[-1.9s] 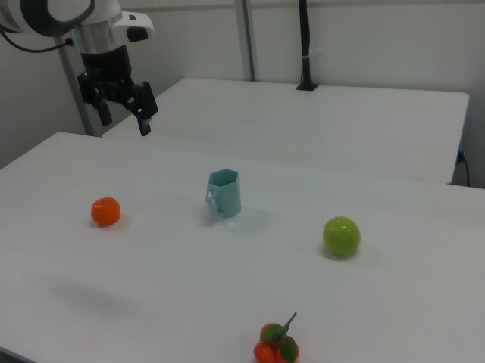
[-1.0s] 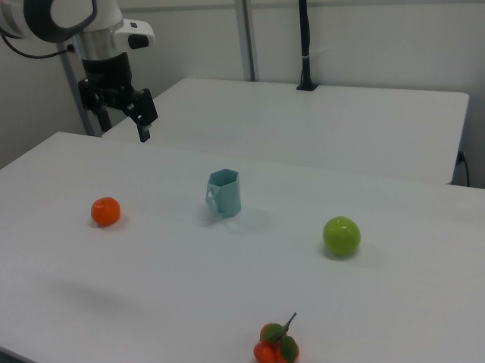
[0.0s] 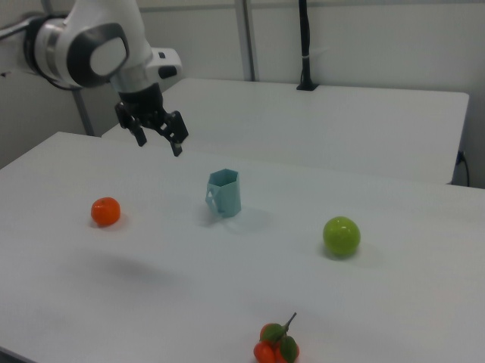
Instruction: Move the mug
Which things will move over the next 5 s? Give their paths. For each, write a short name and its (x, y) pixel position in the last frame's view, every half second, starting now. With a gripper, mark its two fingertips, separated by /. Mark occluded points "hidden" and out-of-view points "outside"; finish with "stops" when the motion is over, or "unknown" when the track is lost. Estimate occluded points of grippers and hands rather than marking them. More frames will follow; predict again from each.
teal hexagonal mug: (224, 194) (224, 194) (224, 194) (224, 194) (224, 194) (224, 194) (224, 193) (226, 192) (227, 191) (226, 181) (224, 167)
gripper: (178, 154)/(146, 145) (198, 172)/(168, 164) (210, 195)/(182, 189) (219, 203)/(193, 196) (224, 210)/(199, 203) (225, 213)/(203, 208) (226, 209)/(209, 205) (225, 212)/(211, 209) (222, 212)/(216, 210) (222, 212)/(216, 210) (223, 201)/(217, 199)

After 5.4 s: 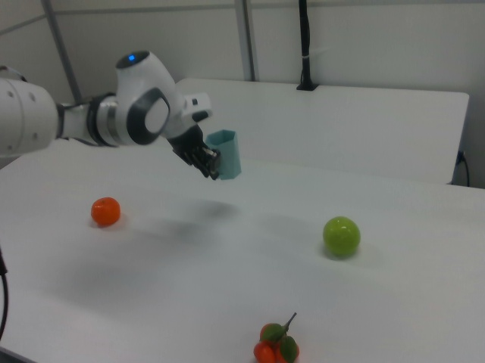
teal hexagonal mug: (223, 155) (194, 162) (170, 176) (167, 213) (164, 251) (164, 262) (165, 267) stops
gripper: (217, 178)/(210, 177) (186, 164)/(179, 162) (153, 198)/(145, 196) (143, 251)/(134, 250) (152, 279)/(143, 277) (161, 286)/(152, 285) (164, 289)/(147, 285) (161, 285)/(129, 277) (148, 208)/(114, 198) (105, 155)/(73, 146) (130, 148)/(99, 138)

